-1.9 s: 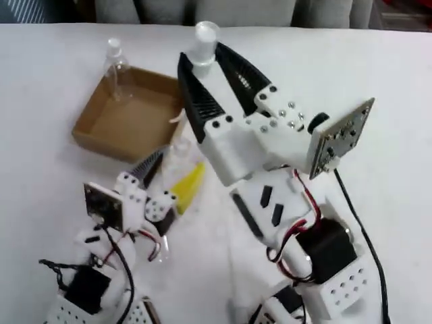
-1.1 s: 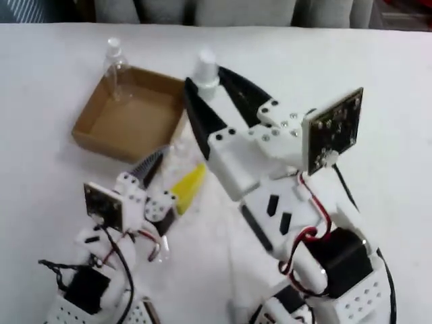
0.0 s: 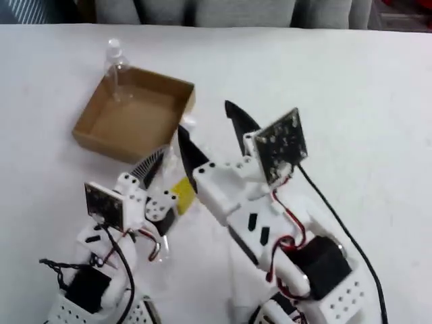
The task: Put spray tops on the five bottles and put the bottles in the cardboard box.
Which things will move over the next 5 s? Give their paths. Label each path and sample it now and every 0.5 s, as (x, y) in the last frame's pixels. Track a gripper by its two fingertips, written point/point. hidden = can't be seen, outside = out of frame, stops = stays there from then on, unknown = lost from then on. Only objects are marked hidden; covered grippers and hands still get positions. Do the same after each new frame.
white spray top: (187, 128) (185, 132) (184, 135) (185, 136) (181, 124) (167, 97) (167, 95) (167, 107) (151, 105) (124, 77) (110, 65)
clear plastic bottle: (178, 167) (178, 167) (178, 168) (178, 168) (176, 159) (167, 138) (166, 137) (167, 147) (157, 142) (133, 112) (117, 97)
left gripper: (167, 146)/(204, 163) (167, 146)/(204, 163) (167, 146)/(205, 164) (167, 146)/(205, 165) (163, 140)/(202, 151) (153, 123)/(192, 125) (151, 122)/(191, 124) (153, 129)/(193, 133) (142, 123)/(182, 124) (116, 95)/(152, 91) (101, 81)/(133, 78)
right gripper: (180, 125)/(226, 101) (199, 91)/(214, 85) (193, 93)/(201, 92) (206, 103)/(214, 102) (224, 123)/(231, 122) (196, 180)/(203, 178) (172, 182)/(177, 178) (173, 184)/(178, 179) (180, 185)/(186, 180) (196, 178)/(202, 175) (200, 176)/(205, 173)

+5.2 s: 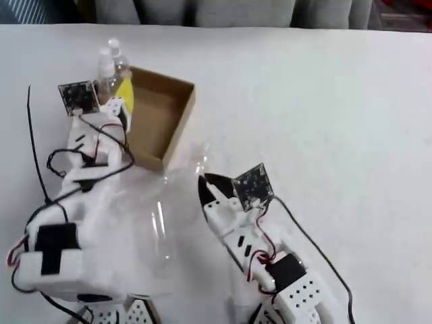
left gripper: (97, 80)/(128, 76) (96, 77)/(128, 74) (94, 77)/(125, 74) (92, 78)/(121, 74) (92, 78)/(121, 74) (90, 81)/(124, 76) (88, 86)/(129, 80) (86, 91)/(134, 84) (73, 100)/(114, 92) (45, 116)/(72, 110) (79, 157)/(101, 159)
right gripper: (200, 176)/(205, 173) (200, 176)/(205, 173) (200, 176)/(205, 173) (200, 176)/(205, 173) (200, 176)/(205, 173) (200, 176)/(205, 173) (200, 176)/(205, 173) (200, 176)/(205, 173) (203, 174)/(208, 172) (206, 175)/(211, 173) (212, 174)/(217, 172)

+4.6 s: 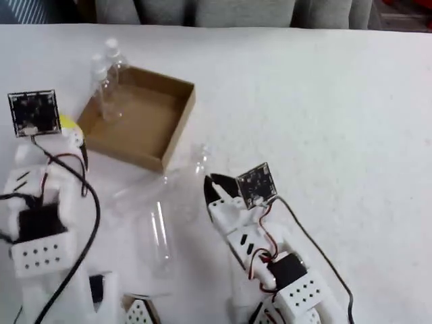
clear plastic bottle: (155, 234) (155, 234) (155, 235) (156, 239) (158, 246) (158, 249) stops
left gripper: (37, 120)/(61, 115) (90, 167)/(111, 170) (132, 194)/(152, 202) (139, 191)/(159, 199) (136, 190)/(168, 205) (139, 195)/(161, 207) (121, 185)/(135, 192) (101, 180)/(131, 192) (118, 178)/(157, 196) (128, 183)/(167, 201) (137, 187)/(174, 204)
right gripper: (206, 176)/(211, 173) (213, 174)/(218, 172) (218, 173)/(224, 171) stops

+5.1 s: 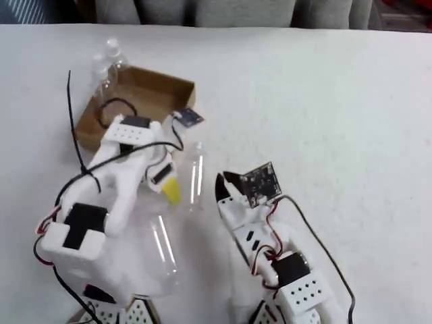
clear plastic bottle: (142, 199) (143, 202) (138, 209) (105, 234) (103, 234) (103, 234) (103, 234) (103, 234) (106, 234) (83, 219) (30, 191)
left gripper: (138, 188)/(175, 205) (149, 191)/(171, 202) (154, 187)/(167, 193) (124, 178)/(136, 182) (70, 199)/(82, 204) (61, 218)/(80, 223) (83, 229)/(118, 231) (85, 231)/(127, 232) (92, 229)/(131, 232) (71, 216)/(105, 215) (19, 191)/(50, 182)
right gripper: (219, 173)/(224, 171) (219, 173)/(224, 171) (219, 173)/(224, 171) (219, 173)/(224, 171) (219, 173)/(224, 171) (218, 173)/(223, 172) (216, 174)/(222, 173) (216, 174)/(221, 173) (216, 174)/(221, 173) (213, 181)/(218, 180) (192, 205)/(197, 202)

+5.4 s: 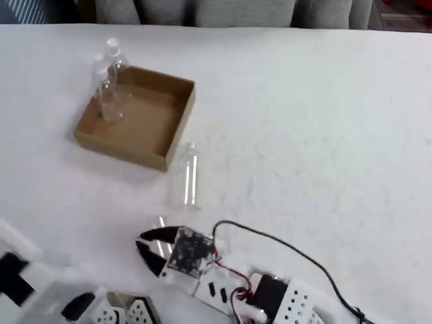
right gripper: (136, 242)/(140, 236) (108, 265)/(111, 258) (98, 285)/(102, 269) (115, 287)/(120, 264) (116, 300)/(123, 274) (112, 292)/(119, 271) (109, 277)/(115, 262) (109, 259)/(115, 247) (112, 263)/(119, 247) (113, 289)/(121, 264) (120, 243)/(127, 232)

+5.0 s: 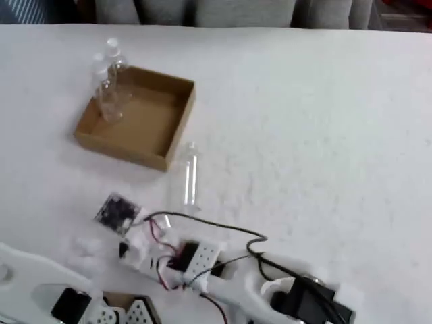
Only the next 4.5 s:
right gripper: (120, 243)/(127, 232) (126, 236)/(134, 224) (128, 277)/(150, 234) (122, 239)/(133, 221) (132, 213)/(138, 206) (130, 231)/(143, 192) (109, 247)/(118, 189) (90, 249)/(94, 199) (79, 247)/(83, 212) (82, 226)/(85, 211)

